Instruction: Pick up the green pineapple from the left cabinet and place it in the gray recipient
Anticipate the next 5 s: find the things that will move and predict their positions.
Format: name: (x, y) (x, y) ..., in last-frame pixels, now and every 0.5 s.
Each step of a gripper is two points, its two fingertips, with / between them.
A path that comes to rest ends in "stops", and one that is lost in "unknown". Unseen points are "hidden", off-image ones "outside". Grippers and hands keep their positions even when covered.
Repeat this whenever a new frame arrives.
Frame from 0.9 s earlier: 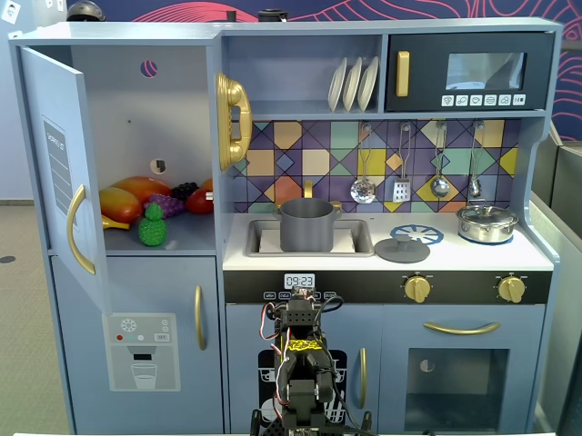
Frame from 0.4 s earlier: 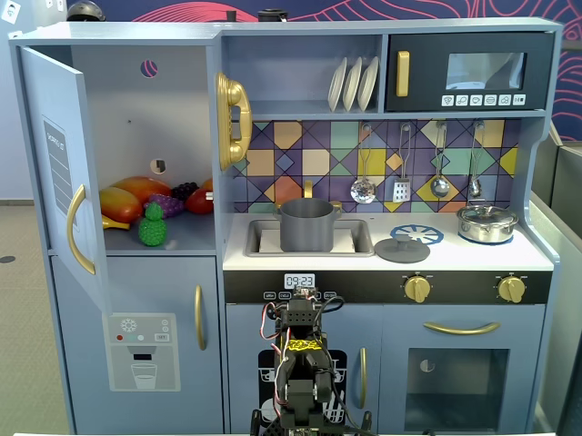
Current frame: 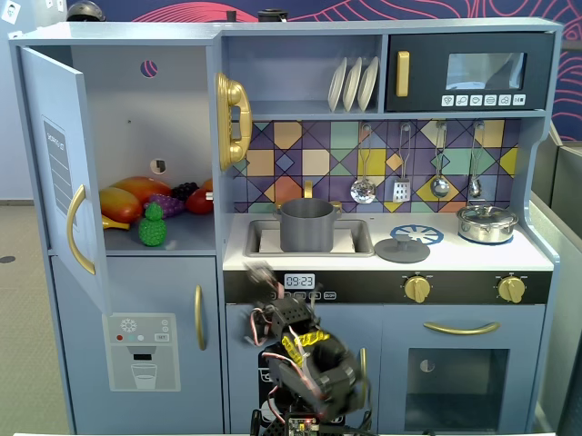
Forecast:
green toy pineapple: (153, 226) (153, 226) (153, 226) (153, 226) (153, 225) (160, 213) (201, 187) (270, 170) hidden hidden hidden
black robot gripper: (242, 313)/(247, 311) (169, 254)/(175, 251) (142, 237)/(177, 225) (131, 235)/(172, 219) (127, 237)/(168, 217) (139, 224)/(170, 213) (180, 191)/(212, 185) (262, 170)/(291, 173) (292, 182)/(320, 184) (287, 189)/(320, 189) (285, 182)/(318, 182)

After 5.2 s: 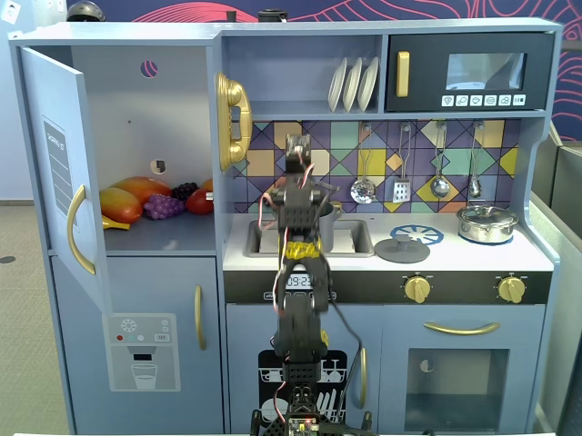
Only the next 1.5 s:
black robot gripper: (285, 180)/(317, 180) (292, 259)/(306, 259) (299, 307)/(305, 307) (298, 306)/(303, 306)

